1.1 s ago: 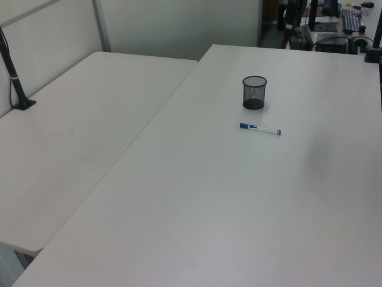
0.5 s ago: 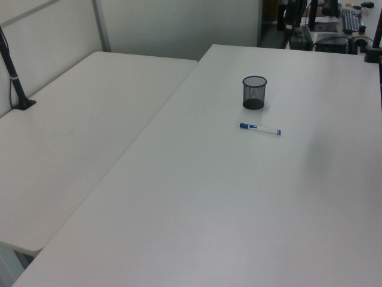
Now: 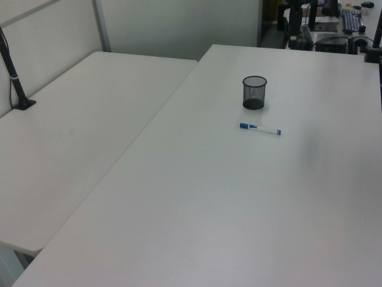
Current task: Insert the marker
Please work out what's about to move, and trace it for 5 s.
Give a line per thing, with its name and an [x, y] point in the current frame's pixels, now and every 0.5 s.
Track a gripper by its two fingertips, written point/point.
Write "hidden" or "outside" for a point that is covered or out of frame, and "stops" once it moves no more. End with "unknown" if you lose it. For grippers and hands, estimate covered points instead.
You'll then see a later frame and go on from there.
blue and white marker: [260, 129] [260, 129] [260, 129] [260, 129] [258, 103] [255, 75] [251, 60] [248, 75] [250, 84] [252, 88] [252, 87]
gripper: [292, 37]/[291, 47] [268, 71]/[262, 83] [255, 108]/[247, 120] [248, 125]/[244, 131] [244, 104]/[241, 107] [244, 52]/[241, 53] [241, 50]/[238, 51] [240, 66]/[237, 68] [244, 58]/[237, 62] [255, 45]/[242, 53] [282, 25]/[269, 33]

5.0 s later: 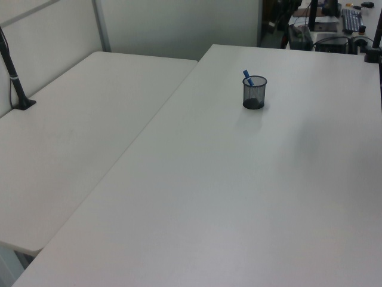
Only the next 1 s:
gripper: [283, 25]/[270, 33] [305, 25]/[294, 34] [296, 31]/[286, 41]

